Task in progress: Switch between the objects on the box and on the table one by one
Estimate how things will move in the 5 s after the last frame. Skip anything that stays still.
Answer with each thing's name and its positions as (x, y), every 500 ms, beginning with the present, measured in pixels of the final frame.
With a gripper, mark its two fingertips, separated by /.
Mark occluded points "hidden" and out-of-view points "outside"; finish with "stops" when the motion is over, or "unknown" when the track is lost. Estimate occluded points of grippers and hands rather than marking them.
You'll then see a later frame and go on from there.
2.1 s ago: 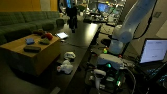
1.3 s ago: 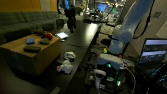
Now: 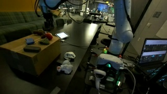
brown plush animal: (40, 33) (40, 33) (40, 33) (40, 33) (40, 33) (40, 33) (40, 33) (34, 29) (31, 18) (38, 14) (52, 22)
gripper: (52, 26)/(50, 31) (47, 25)/(43, 29) (46, 28)/(42, 32) (47, 30)/(43, 34) (48, 32)/(44, 36) (48, 34)/(45, 36) (46, 34)/(45, 35) (41, 29)/(40, 30) (38, 17)/(37, 18) (44, 14)/(43, 14) (58, 21)/(57, 21)

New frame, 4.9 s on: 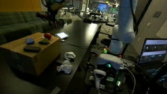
brown plush animal: (48, 19) (64, 31) (78, 43) (79, 48) (76, 48) (74, 52) stops
gripper: (54, 18)/(53, 19) (70, 29)/(69, 30) (82, 42)/(81, 43) (83, 47)/(82, 48) (80, 48)/(79, 48) (78, 48)/(76, 50) (78, 48)/(74, 51) (74, 52)/(69, 56) (73, 55)/(69, 58) (71, 54)/(67, 58) (71, 53)/(68, 57)

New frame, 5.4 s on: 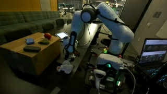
white cloth: (70, 56) (69, 56) (69, 53) (66, 45) (57, 34) (46, 30) (40, 31) (36, 32) (37, 33) (37, 35) (37, 36)
gripper: (72, 55)/(68, 59) (71, 56)/(69, 57) (70, 52)/(69, 53) (69, 45)/(67, 46) (59, 33)/(58, 34) (49, 29)/(46, 30) (41, 30)/(39, 31) (38, 30)/(36, 31) (42, 30)/(38, 32) (45, 28)/(39, 32) (47, 31)/(42, 36)

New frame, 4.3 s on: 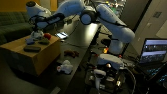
red plush radish with green leaves: (46, 39) (46, 39) (46, 39) (47, 39) (47, 40) (48, 40) (47, 40) (47, 39) (49, 40) (52, 41) (59, 43)
gripper: (44, 28)/(38, 32) (46, 30)/(41, 34) (49, 34)/(45, 38) (51, 35)/(47, 39) (51, 35)/(48, 38) (53, 35)/(50, 38) (54, 37)/(51, 40) (52, 36)/(50, 39) (52, 37)/(51, 38) (54, 39)/(54, 39) (62, 41)/(61, 42)

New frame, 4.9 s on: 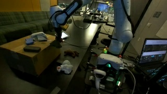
red plush radish with green leaves: (58, 43) (64, 48) (70, 54) (71, 57) (72, 60) stops
white plush toy: (65, 67) (65, 67) (65, 67) (65, 68) (65, 70) (65, 70) stops
gripper: (60, 40)/(60, 41) (70, 48)/(70, 49) (74, 53)/(74, 53) (74, 53)/(73, 55) (74, 51)/(71, 55) (71, 56)/(67, 61) (68, 63)/(64, 69) (68, 67)/(64, 73) (67, 68)/(63, 73) (67, 68)/(63, 74) (66, 70)/(64, 74)

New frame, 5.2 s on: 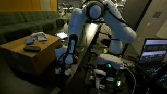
white plush toy: (64, 71) (61, 59) (58, 48) (54, 38) (46, 37) stops
gripper: (66, 72)/(64, 74) (67, 69)/(67, 69) (64, 54)/(64, 54) (55, 39)/(55, 39) (48, 38)/(48, 38) (47, 39)/(47, 39) (48, 38)/(48, 38) (49, 37)/(47, 39) (49, 32)/(45, 36) (45, 30)/(41, 35) (39, 33)/(32, 37)

